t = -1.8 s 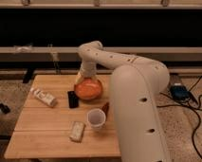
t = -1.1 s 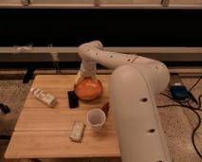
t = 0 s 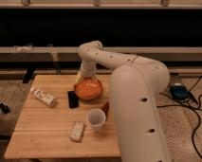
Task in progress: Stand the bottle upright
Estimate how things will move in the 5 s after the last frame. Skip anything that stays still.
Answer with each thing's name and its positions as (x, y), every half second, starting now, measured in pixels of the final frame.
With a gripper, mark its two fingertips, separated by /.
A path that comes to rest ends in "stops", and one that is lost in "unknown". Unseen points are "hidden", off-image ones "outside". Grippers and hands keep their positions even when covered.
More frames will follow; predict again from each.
white plastic bottle: (45, 97) (45, 97) (45, 97) (45, 97) (45, 97) hidden (45, 97) (45, 97) (45, 97) hidden (53, 100)
robot's right gripper: (77, 84)/(95, 82) (77, 84)/(95, 82) (75, 83)/(93, 79) (55, 84)/(72, 76) (39, 92)/(55, 80) (32, 95)/(47, 82) (30, 97)/(46, 86) (31, 99)/(47, 87) (34, 99)/(45, 90) (41, 97)/(42, 96) (47, 98)/(48, 97)

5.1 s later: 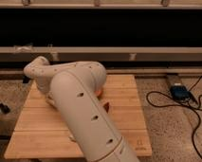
white plastic bottle: (53, 100) (62, 103) (69, 109) (69, 113) (66, 116) (65, 117) (64, 117) (64, 118) hidden hidden (67, 116)
robot's right gripper: (49, 97)/(50, 97) (59, 99)/(60, 98) (62, 110)/(68, 103) (60, 118)/(69, 104) (57, 120)/(64, 105) (56, 119)/(63, 104) (53, 120)/(59, 104) (51, 123)/(56, 107) (48, 127)/(49, 109) (46, 125)/(46, 108) (48, 120)/(48, 104)

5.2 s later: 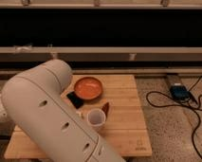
white plastic bottle: (67, 116) (69, 116) (69, 115) (70, 114) stops
robot's right gripper: (49, 120)/(49, 103) (52, 118)/(51, 102) (54, 118)/(52, 102) (54, 117)/(53, 103) (54, 108)/(54, 105) (53, 106)/(53, 103) (53, 112)/(55, 96) (52, 113)/(56, 93) (53, 112)/(58, 92) (54, 112)/(60, 94) (55, 114)/(62, 96)

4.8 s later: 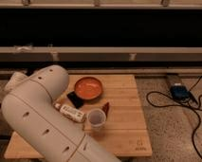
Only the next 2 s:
robot's right gripper: (55, 114)/(61, 95) (57, 115)/(64, 97) (60, 110)/(63, 102) (58, 103)/(59, 102) (54, 97)/(55, 96)

